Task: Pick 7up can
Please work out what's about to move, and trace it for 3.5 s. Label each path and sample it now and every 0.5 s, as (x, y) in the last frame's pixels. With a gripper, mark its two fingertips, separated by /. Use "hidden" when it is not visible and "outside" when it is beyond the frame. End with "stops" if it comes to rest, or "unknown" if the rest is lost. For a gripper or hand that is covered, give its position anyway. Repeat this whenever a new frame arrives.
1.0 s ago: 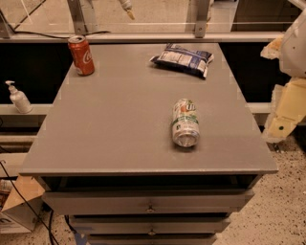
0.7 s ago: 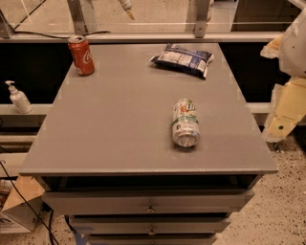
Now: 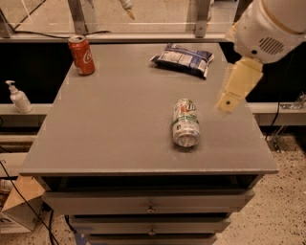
white and green 7up can: (185, 122) (185, 122) (185, 122) (185, 122) (185, 122) (185, 121) (185, 120) (184, 103)
robot gripper: (222, 112)/(227, 37) (219, 115)/(223, 43) (209, 127)/(212, 61) (197, 141)/(201, 81) (190, 145)/(195, 91) (184, 144)/(191, 96) (179, 143)/(187, 100) (179, 127)/(187, 83)

